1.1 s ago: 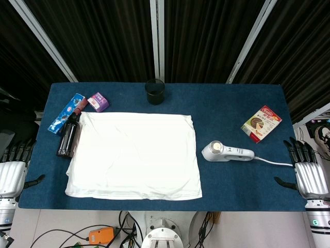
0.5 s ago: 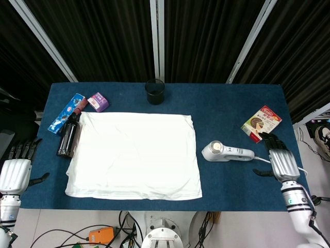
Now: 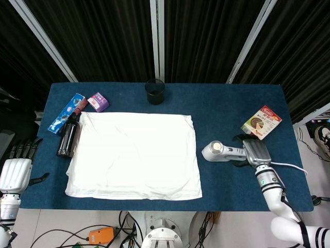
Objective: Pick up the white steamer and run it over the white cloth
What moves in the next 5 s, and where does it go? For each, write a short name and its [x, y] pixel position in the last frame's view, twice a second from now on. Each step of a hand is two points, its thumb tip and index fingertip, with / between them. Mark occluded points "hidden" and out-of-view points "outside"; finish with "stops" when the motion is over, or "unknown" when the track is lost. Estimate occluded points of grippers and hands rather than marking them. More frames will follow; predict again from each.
white handheld steamer: [227, 152] [227, 152] [227, 152] [227, 153] [225, 153] [219, 149] [210, 143] [193, 142] [175, 146] [168, 153] [173, 162]
left robot hand: [49, 174]/[43, 138] [49, 174]/[43, 138] [49, 174]/[42, 140] [48, 175]/[42, 140] [49, 174]/[42, 139] [64, 171]/[61, 139] [88, 167]/[93, 141] [105, 166]/[111, 149] [109, 166]/[115, 153] stops
right robot hand: [233, 163]/[233, 139] [232, 164]/[233, 143] [230, 165]/[233, 144] [228, 165]/[232, 146] [226, 165]/[228, 147] [220, 159]/[221, 143] [213, 152]/[212, 136] [196, 150]/[194, 134] [178, 153]/[174, 138] [171, 160]/[167, 146] [174, 169]/[170, 154]

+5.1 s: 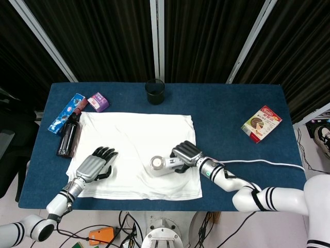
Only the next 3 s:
white handheld steamer: [174, 163] [178, 147] [185, 166] [205, 162] [218, 153] stops
left robot hand: [111, 166]/[118, 152] [112, 166]/[119, 152] [112, 166]/[119, 152] [104, 159]/[110, 144] [88, 153]/[93, 137] [62, 152]/[63, 135] [39, 161]/[28, 139]
right robot hand: [175, 171]/[171, 156] [179, 155]/[176, 141] [186, 173]/[182, 158] [206, 170]/[205, 154] [223, 164]/[219, 140] [237, 159]/[234, 126] [263, 163]/[270, 127]

